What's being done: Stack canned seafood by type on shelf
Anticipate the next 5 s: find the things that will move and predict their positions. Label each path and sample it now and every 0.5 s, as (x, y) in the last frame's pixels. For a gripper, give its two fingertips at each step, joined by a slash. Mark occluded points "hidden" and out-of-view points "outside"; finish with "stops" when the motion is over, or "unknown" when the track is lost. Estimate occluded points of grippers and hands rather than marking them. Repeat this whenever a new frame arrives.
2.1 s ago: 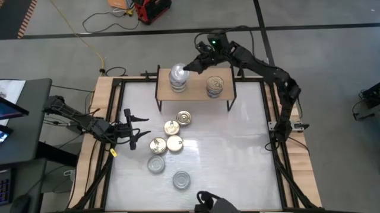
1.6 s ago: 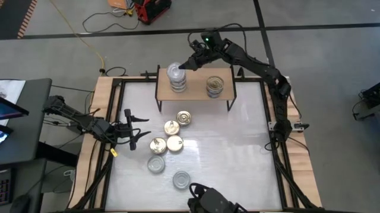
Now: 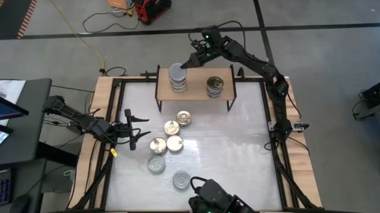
robot's right gripper: (181, 67)/(183, 68) (180, 71)/(182, 71) (181, 72)/(183, 72) (184, 70)/(185, 71) (186, 68)/(187, 70) (185, 69)/(187, 70) (184, 69)/(186, 70) (184, 68)/(186, 69) (184, 67)/(186, 67) (200, 62)/(203, 59) (194, 101)/(196, 92)

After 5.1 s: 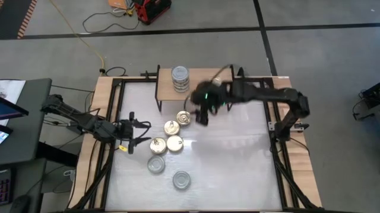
silver can: (181, 180) (181, 180) (181, 180) (181, 180) (181, 180) (181, 180) (181, 180) (181, 179) (184, 176) (185, 172) (189, 171)
robot's left gripper: (152, 128)/(152, 138) (154, 139)/(153, 148) (158, 142)/(157, 152) (158, 142)/(157, 152) (158, 142)/(157, 152) (158, 144)/(156, 154) (158, 144)/(156, 154) (158, 144)/(156, 154) (158, 145)/(155, 155) (157, 147)/(155, 156) (158, 144)/(156, 154)
robot's right gripper: (191, 112)/(193, 103) (186, 153)/(187, 144) (184, 173)/(186, 166) (186, 173)/(187, 166) (191, 168)/(192, 164) (188, 170)/(189, 166) (187, 174)/(188, 170) (187, 175)/(189, 171) (191, 172)/(191, 172) (196, 157)/(197, 157) (190, 169)/(190, 164)

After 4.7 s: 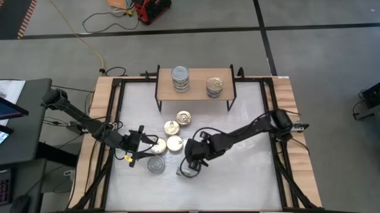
silver can: (185, 170) (192, 172) (199, 170) (201, 164) (180, 133) (169, 100) (172, 82) (179, 71) stops
robot's left gripper: (158, 145)/(156, 155) (158, 142)/(157, 151) (158, 141)/(157, 151) (158, 141)/(157, 151) (159, 141)/(157, 151) (159, 143)/(157, 153) (155, 133)/(154, 144) (152, 131)/(150, 141) stops
robot's right gripper: (194, 153)/(194, 152) (191, 177)/(191, 166) (200, 184)/(200, 172) (204, 173)/(203, 167) (180, 129)/(179, 123) (171, 100)/(170, 95) (175, 79)/(174, 75) (181, 72)/(180, 67) (181, 76)/(180, 70) (180, 77)/(179, 68) (183, 78)/(182, 69)

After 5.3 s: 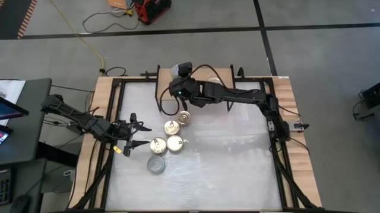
robot's right gripper: (182, 77)/(181, 68) (182, 79)/(181, 70) (184, 79)/(183, 69) (185, 79)/(184, 70) (187, 77)/(186, 69) (186, 79)/(185, 71) (183, 81)/(183, 72) (169, 85)/(167, 77) (168, 77)/(166, 70) (170, 74)/(169, 68) (166, 90)/(165, 82)

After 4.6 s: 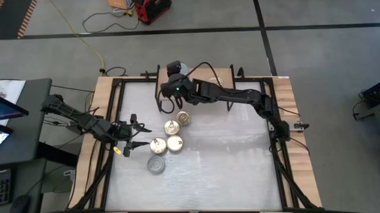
robot's right gripper: (170, 74)/(169, 67) (170, 101)/(169, 93) (180, 140)/(180, 132) (181, 149)/(181, 141) (178, 149)/(179, 141) (182, 148)/(183, 143) (180, 146)/(182, 142) (182, 143)/(185, 141) (182, 140)/(185, 137) (180, 143)/(183, 141) (186, 141)/(189, 139)

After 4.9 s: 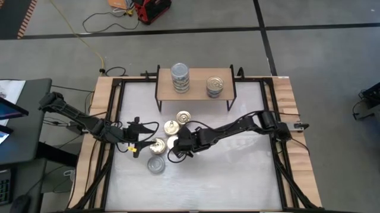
gold pull-tab can: (175, 144) (177, 143) (178, 142) (179, 141) (178, 141) (179, 140) (186, 131) (203, 105) (215, 85) stops
robot's right gripper: (183, 142)/(186, 140) (193, 142)/(196, 140) (191, 138)/(192, 135) (180, 150)/(185, 140) (175, 149)/(183, 136) (178, 146)/(182, 139) (187, 138)/(189, 131) (206, 108)/(206, 102) (218, 90)/(217, 83) stops

